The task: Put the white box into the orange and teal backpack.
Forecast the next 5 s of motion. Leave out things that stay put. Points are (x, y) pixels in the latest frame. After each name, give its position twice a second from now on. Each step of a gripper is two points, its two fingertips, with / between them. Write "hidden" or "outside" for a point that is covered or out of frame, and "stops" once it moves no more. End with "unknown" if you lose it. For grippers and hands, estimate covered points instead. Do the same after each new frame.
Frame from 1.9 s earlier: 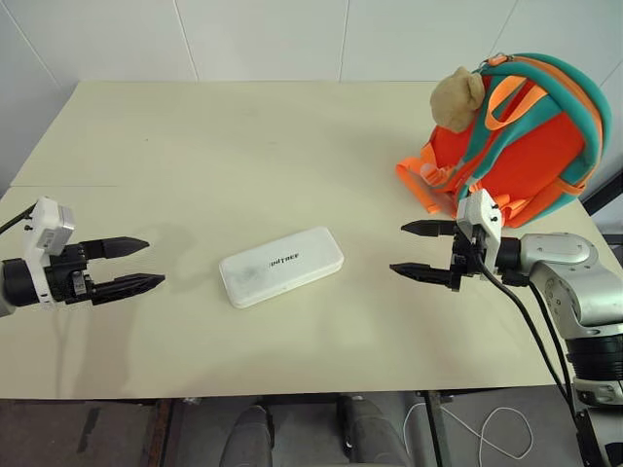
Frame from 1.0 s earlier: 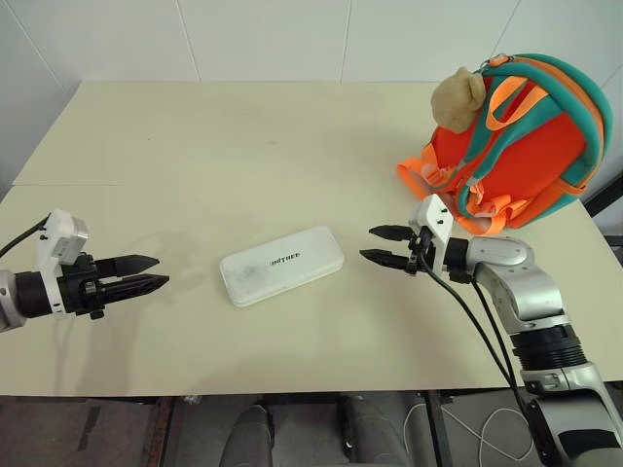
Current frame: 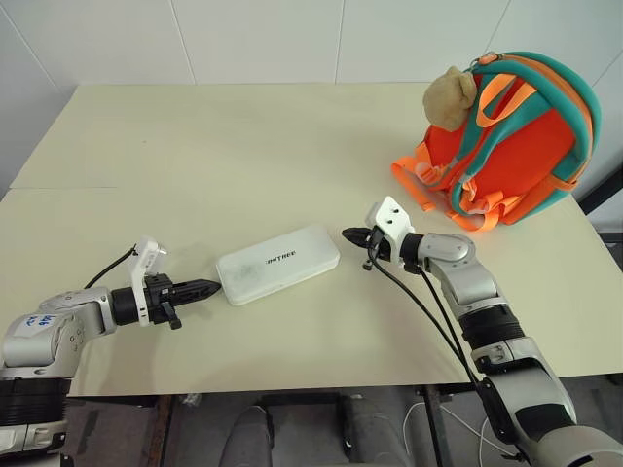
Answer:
white box: (280, 266) (284, 263) (288, 262) (291, 261) (296, 274) (304, 305) (305, 305) (306, 305) (306, 305) (306, 305) (313, 303)
left gripper: (219, 285)/(222, 286) (228, 280)/(231, 281) (232, 283)/(235, 284) (235, 282)/(237, 282) (233, 284)/(236, 285) (235, 311)/(237, 312) (235, 303)/(238, 304) (211, 251)/(227, 266) (219, 277)/(227, 281) (238, 303)/(243, 305) (261, 305)/(267, 306)
right gripper: (344, 232)/(342, 233) (326, 251)/(323, 252) (346, 235)/(343, 236) (348, 240)/(346, 241) (357, 269)/(355, 270) (369, 303)/(367, 304) (392, 290)/(390, 291) (415, 262)/(404, 291) (411, 256)/(397, 293) (402, 258)/(386, 294) (392, 263)/(378, 299)

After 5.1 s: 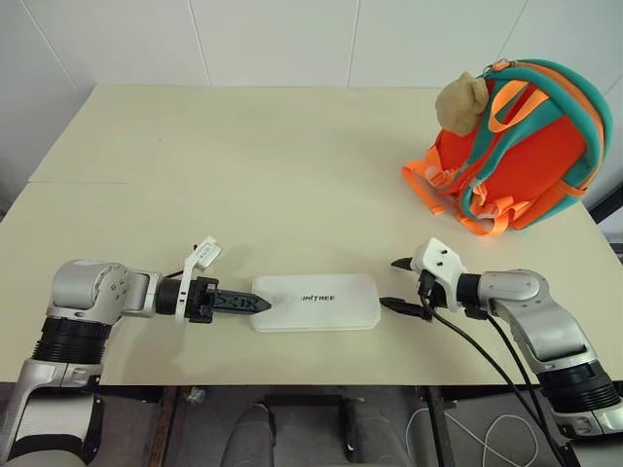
white box: (315, 303) (311, 294) (307, 285) (301, 263) (310, 229) (296, 214) (266, 186) (240, 161) (212, 132) (215, 147) (224, 162)
orange and teal backpack: (516, 143) (516, 143) (516, 143) (516, 143) (516, 143) (516, 143) (476, 159) (432, 182) (397, 204) (396, 209) (396, 210)
tan plush keychain: (455, 100) (455, 100) (455, 100) (455, 100) (455, 100) (455, 100) (408, 133) (358, 176) (322, 218) (331, 214) (335, 211)
left gripper: (266, 305)/(272, 306) (265, 296)/(271, 296) (265, 287)/(270, 287) (262, 267)/(267, 265) (268, 241)/(273, 238) (258, 230)/(263, 227) (230, 204)/(234, 199) (204, 180)/(208, 175) (173, 156)/(179, 150) (164, 168)/(172, 166) (164, 180)/(174, 181)
right gripper: (390, 264)/(377, 300) (409, 241)/(387, 273) (428, 218)/(398, 245) (459, 192)/(420, 210) (490, 161)/(467, 157) (473, 134)/(452, 130) (437, 165)/(425, 163) (399, 205)/(388, 205) (371, 237)/(363, 240) (379, 234)/(372, 236) (385, 233)/(377, 234)

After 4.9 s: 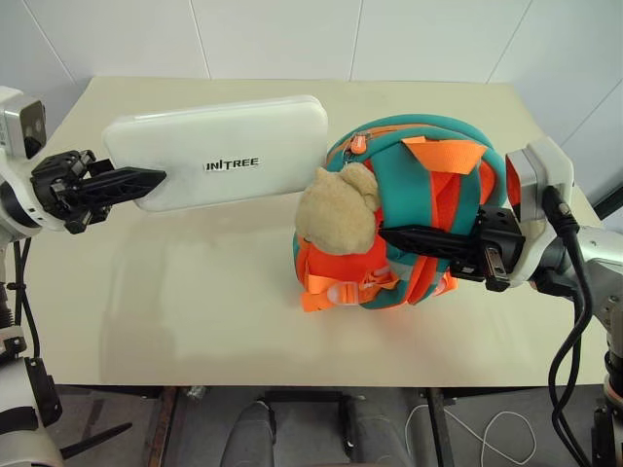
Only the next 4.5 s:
white box: (217, 154) (252, 197) hidden hidden hidden hidden hidden hidden hidden hidden
orange and teal backpack: (396, 210) (397, 212) (394, 210) (393, 211) (386, 213) (386, 215) (386, 216) (388, 218) (389, 222) (389, 224)
tan plush keychain: (337, 210) (328, 215) (316, 208) (302, 209) (284, 204) (300, 209) (316, 214) (305, 218) (278, 241) (273, 262)
left gripper: (157, 175)/(166, 174) (194, 198)/(205, 209) (281, 199)/(289, 211) (327, 204)/(333, 224) (310, 194)/(315, 223) (310, 196)/(315, 224) (310, 198)/(316, 226) (294, 201)/(301, 223) (272, 226)/(278, 245) (268, 246)/(273, 264)
right gripper: (386, 232)/(378, 233) (381, 237)/(373, 238) (375, 238)/(368, 239) (369, 240)/(362, 241) (367, 241)/(359, 242) (366, 242)/(359, 243) (365, 244)/(358, 245) (365, 250)/(358, 251) (364, 256)/(357, 257) (363, 259)/(356, 260)

